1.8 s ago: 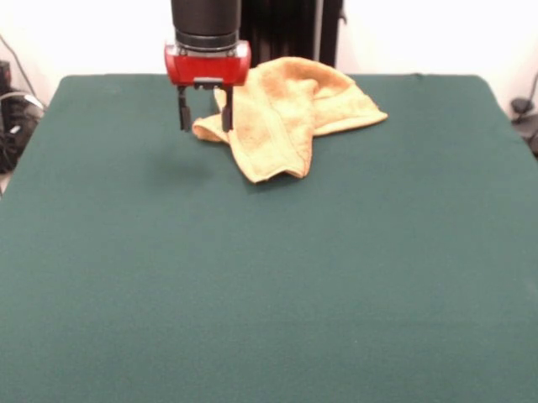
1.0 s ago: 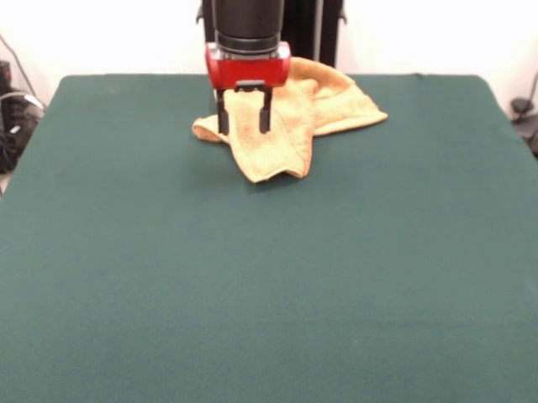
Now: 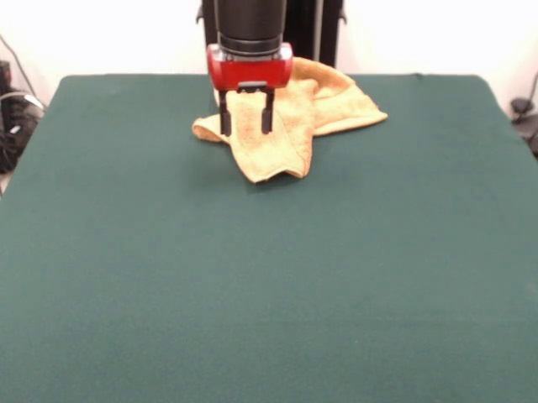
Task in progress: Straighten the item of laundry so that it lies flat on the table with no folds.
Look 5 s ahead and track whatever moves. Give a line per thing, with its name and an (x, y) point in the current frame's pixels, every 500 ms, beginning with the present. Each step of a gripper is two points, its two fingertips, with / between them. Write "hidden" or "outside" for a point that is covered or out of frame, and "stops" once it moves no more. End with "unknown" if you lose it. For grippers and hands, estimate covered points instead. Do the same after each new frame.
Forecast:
gripper: (266, 132)/(237, 134) (266, 133)/(237, 135) (282, 143)/(255, 146) (284, 148)/(257, 151) (284, 148)/(257, 151) (284, 146)/(257, 149) (287, 139)/(261, 141) (297, 128)/(271, 130) (302, 126)/(276, 128) stops

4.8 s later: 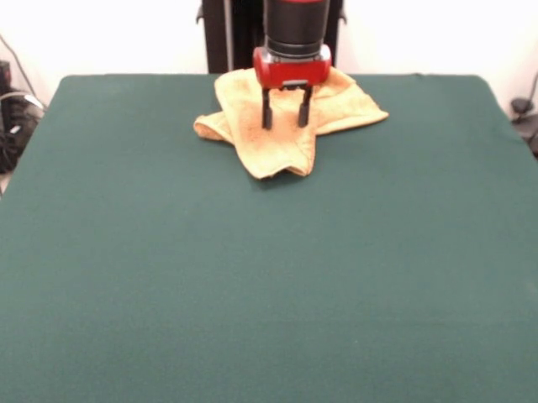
gripper: (302, 125)/(276, 127) (303, 125)/(276, 127) (301, 129)/(276, 131) (301, 129)/(276, 131) (300, 129)/(276, 131) (300, 129)/(276, 131) (301, 129)/(277, 131) (292, 131)/(292, 131) stops

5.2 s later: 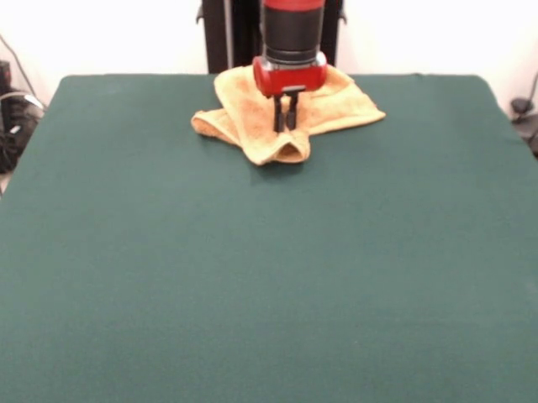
orange towel: (282, 107) (282, 107) (282, 107) (282, 108) (282, 110) (278, 121) (271, 143) (264, 173) (261, 190) (261, 196) (261, 199)
gripper: (289, 131)/(289, 131) (289, 132)/(289, 132) (288, 132)/(288, 132) (288, 133)/(288, 133) (286, 137)/(286, 137) (279, 155)/(279, 155) (273, 181)/(273, 181) (267, 204)/(267, 204) (263, 218)/(263, 218) (265, 225)/(265, 225) (265, 229)/(265, 229)

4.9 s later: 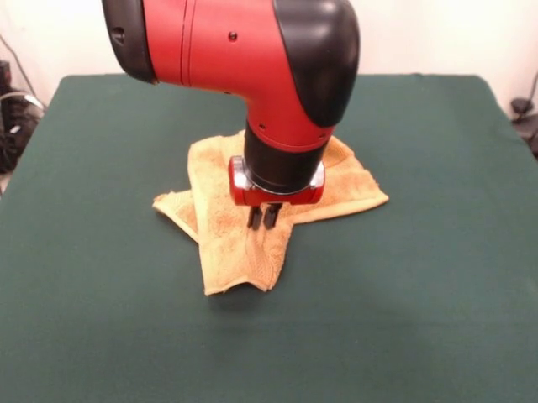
orange towel: (261, 198) (261, 201) (260, 205) (260, 205) (260, 205) (259, 213) (258, 223) (258, 224) (256, 221) (252, 215) (246, 215)
gripper: (265, 228)/(265, 228) (264, 231)/(264, 231) (264, 234)/(264, 234) (264, 234)/(264, 234) (264, 235)/(264, 235) (262, 247)/(262, 247) (262, 259)/(262, 259) (261, 258)/(261, 258) (256, 239)/(256, 239) (239, 225)/(239, 225) (227, 222)/(227, 222)

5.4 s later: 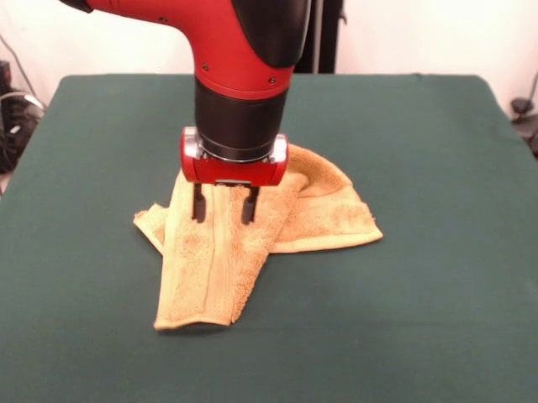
gripper: (239, 222)/(216, 221) (245, 226)/(208, 224) (247, 229)/(211, 228) (248, 228)/(213, 226) (247, 232)/(211, 231) (247, 233)/(211, 231) (246, 233)/(211, 231) (246, 233)/(210, 231) (246, 233)/(211, 231) (231, 232)/(227, 232) (229, 232)/(229, 232)

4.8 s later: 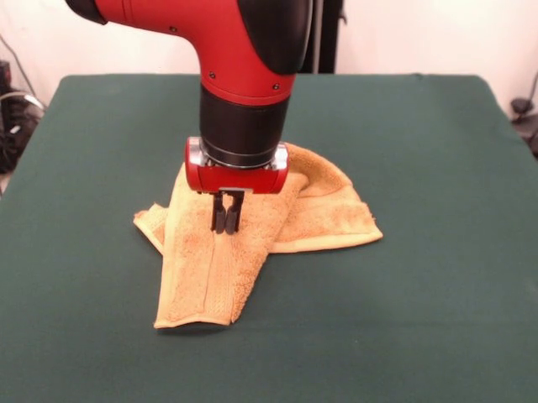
orange towel: (244, 221) (244, 221) (244, 221) (244, 221) (244, 221) (244, 221) (244, 221) (244, 220) (245, 219) (247, 214) (250, 207)
gripper: (229, 232)/(229, 232) (229, 232)/(229, 232) (229, 232)/(229, 232) (230, 233)/(230, 233) (230, 233)/(230, 233) (230, 233)/(230, 233) (230, 233)/(230, 233) (231, 234)/(231, 234) (238, 227)/(238, 227) (243, 214)/(243, 214) (247, 206)/(247, 206)

